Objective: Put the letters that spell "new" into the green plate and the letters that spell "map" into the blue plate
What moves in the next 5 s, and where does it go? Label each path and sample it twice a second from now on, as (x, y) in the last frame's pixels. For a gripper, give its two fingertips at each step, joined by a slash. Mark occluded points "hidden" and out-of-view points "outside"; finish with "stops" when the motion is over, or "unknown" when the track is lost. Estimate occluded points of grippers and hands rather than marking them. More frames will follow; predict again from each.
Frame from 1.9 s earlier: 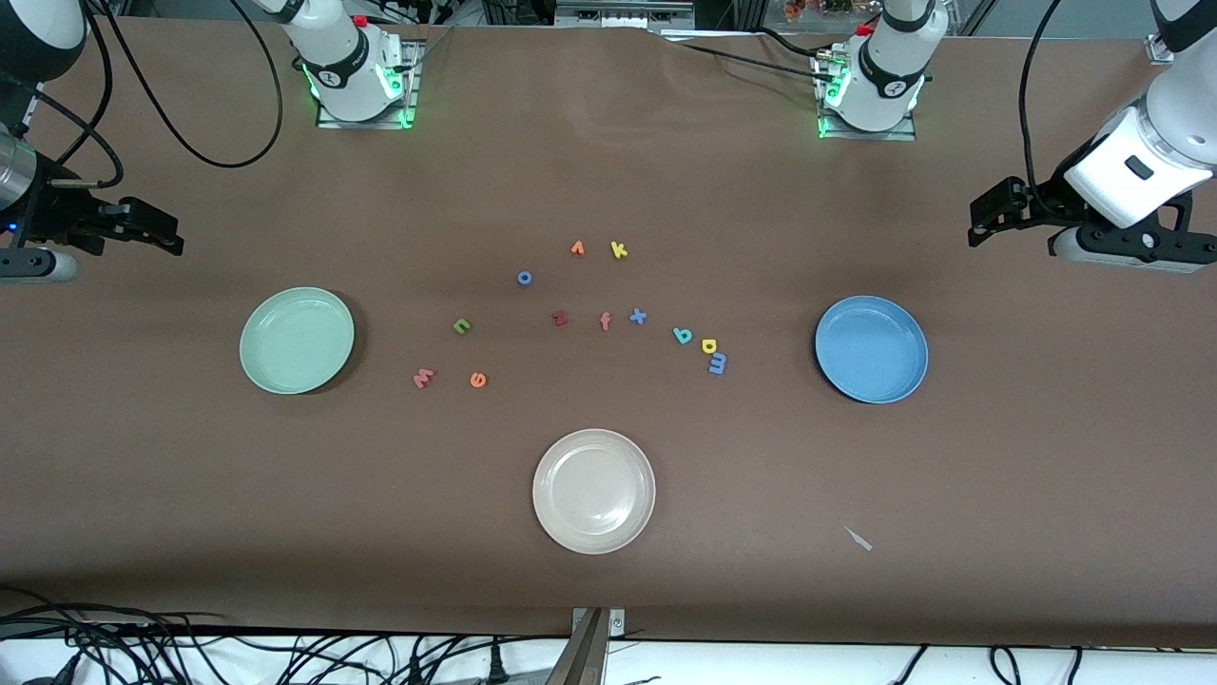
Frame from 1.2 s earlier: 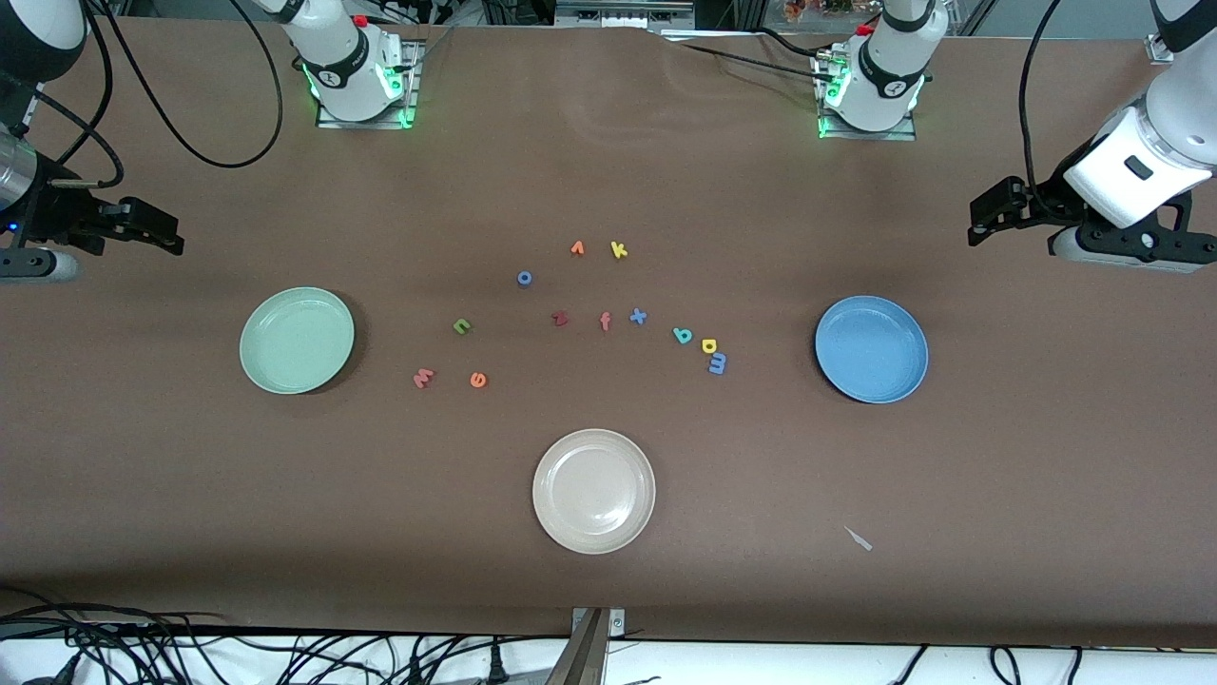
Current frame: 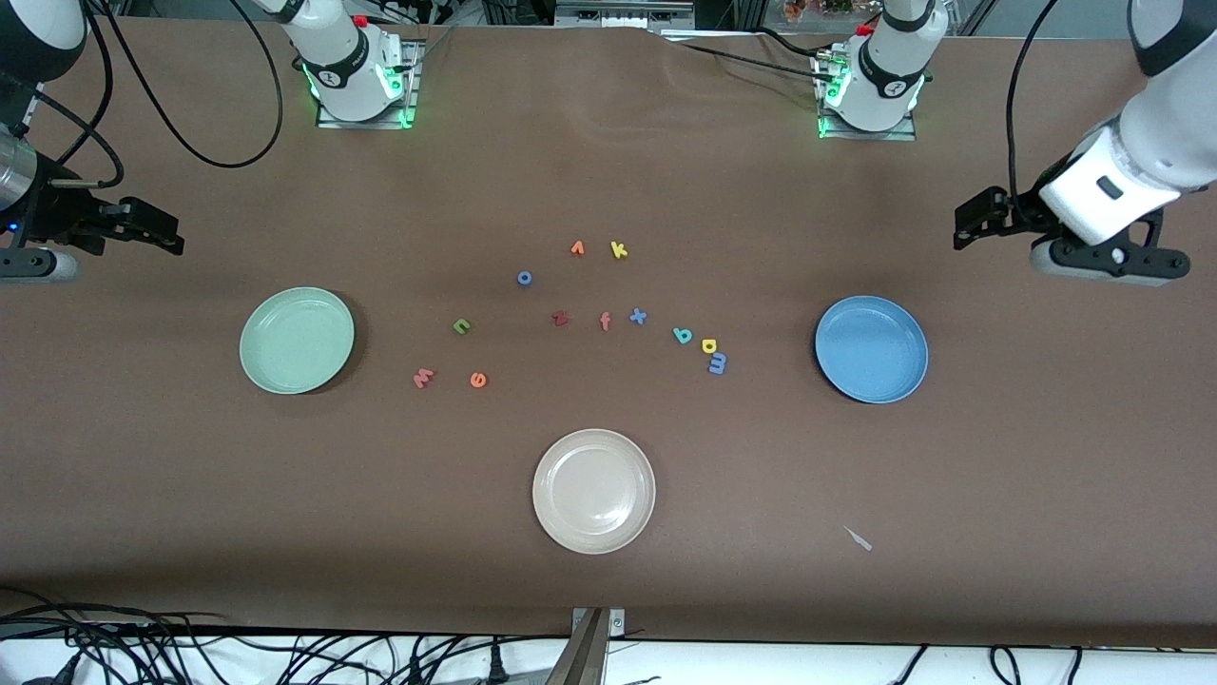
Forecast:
robot's left gripper: (957, 243)/(1028, 252) (904, 297)/(968, 306) (784, 339)/(842, 349) (708, 365)/(760, 378) (706, 360)/(744, 371) (698, 360)/(730, 368) (700, 360)/(727, 366) (711, 365)/(725, 368) (782, 373)/(797, 377) (837, 364)/(851, 370) (838, 354)/(879, 369)
robot's right gripper: (106, 248)/(178, 248) (111, 249)/(183, 248) (174, 266)/(242, 260) (224, 289)/(289, 286) (339, 332)/(393, 350) (389, 364)/(430, 393) (412, 366)/(447, 398) (410, 363)/(442, 392) (421, 376)/(432, 386) (416, 370)/(427, 378) (343, 345)/(357, 350)

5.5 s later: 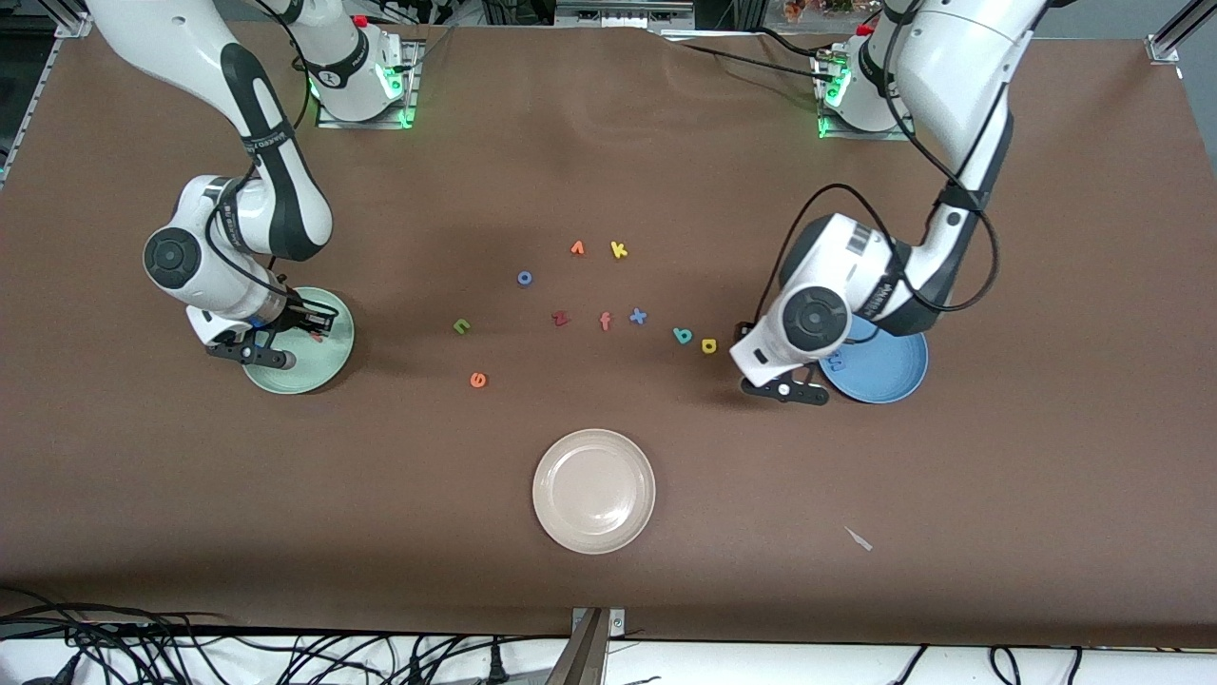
yellow letter a: (709, 344) hidden hidden hidden hidden hidden hidden hidden (867, 344) stops
robot's left gripper: (753, 338)/(806, 346) (695, 347)/(742, 350) (699, 348)/(733, 350) (698, 344)/(729, 346) (710, 347)/(725, 348) (811, 354)/(827, 358) (870, 338)/(886, 344) (826, 324)/(873, 343) (723, 313)/(776, 316) (664, 330)/(708, 312) (670, 336)/(695, 323)
robot's right gripper: (311, 329)/(325, 331) (295, 323)/(334, 330) (361, 317)/(406, 331) (416, 319)/(456, 341) (436, 314)/(473, 340) (445, 320)/(475, 341) (458, 328)/(468, 335) (457, 328)/(468, 335) (367, 334)/(381, 338) (283, 329)/(298, 330) (241, 326)/(272, 326)

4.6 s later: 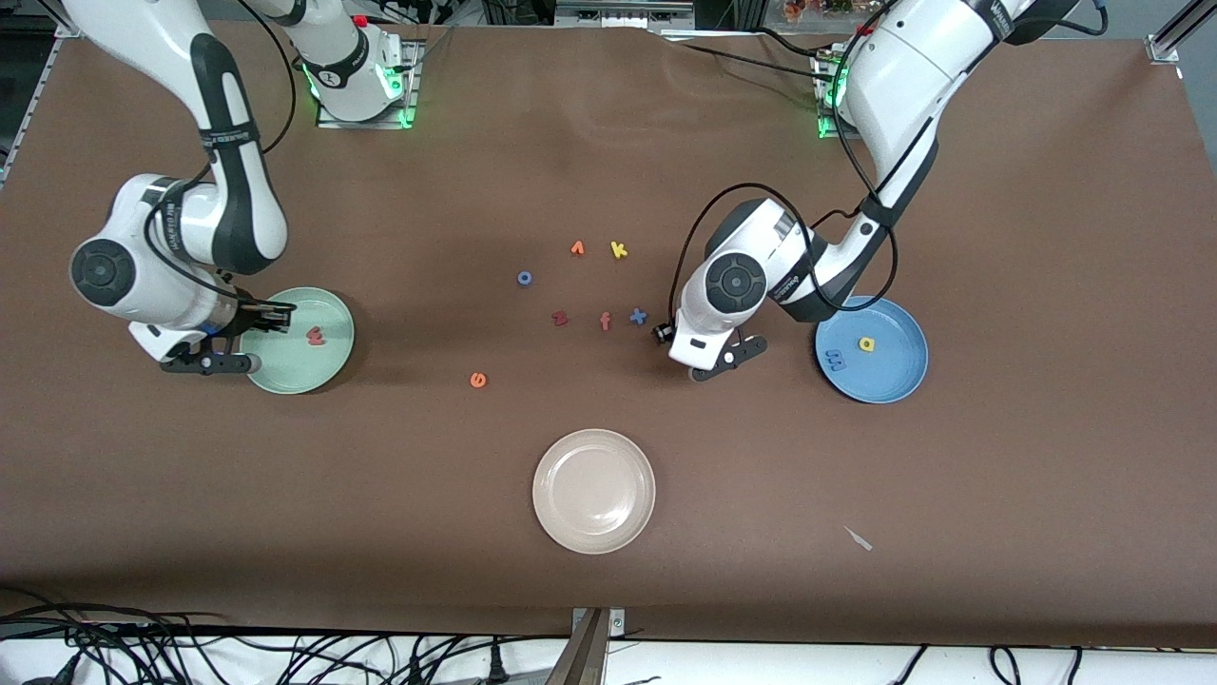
robot's left gripper: (667, 334)/(706, 315) (670, 335)/(695, 322) (673, 335)/(686, 328) (696, 336)/(709, 330) (816, 341)/(831, 339) (885, 347)/(900, 348) (876, 351)/(911, 359) (845, 358)/(898, 377) (882, 343)/(947, 365) (917, 289)/(990, 307) (955, 265)/(1031, 277)
robot's right gripper: (269, 327)/(284, 328) (243, 327)/(284, 327) (318, 337)/(367, 348) (386, 360)/(431, 377) (438, 376)/(481, 395) (455, 377)/(496, 397) (469, 382)/(488, 392) (473, 383)/(486, 390) (449, 378)/(462, 384) (373, 350)/(388, 355) (308, 321)/(323, 324)

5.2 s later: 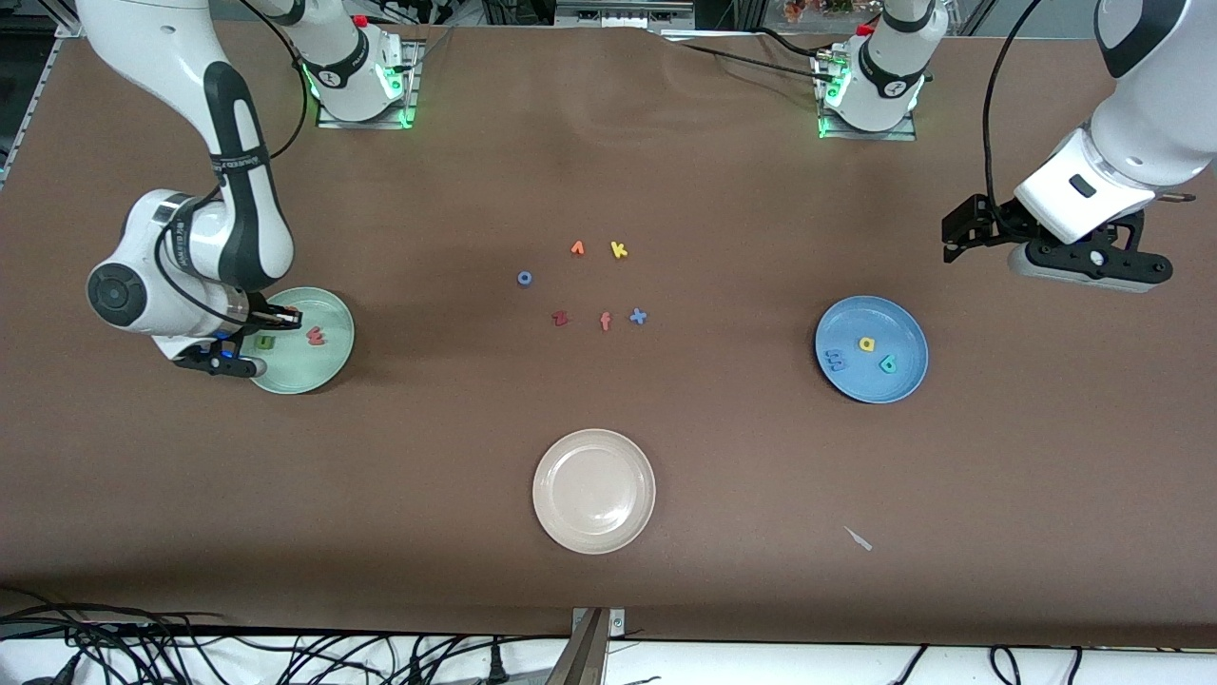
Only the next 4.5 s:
robot's right gripper: (280, 316)/(297, 319) (268, 315)/(318, 321) (290, 301)/(345, 310) (286, 304)/(343, 308) (189, 269)/(253, 274) (114, 203)/(187, 209) (82, 191)/(156, 198) (74, 191)/(147, 200) (86, 201)/(159, 209) (85, 202)/(158, 210)

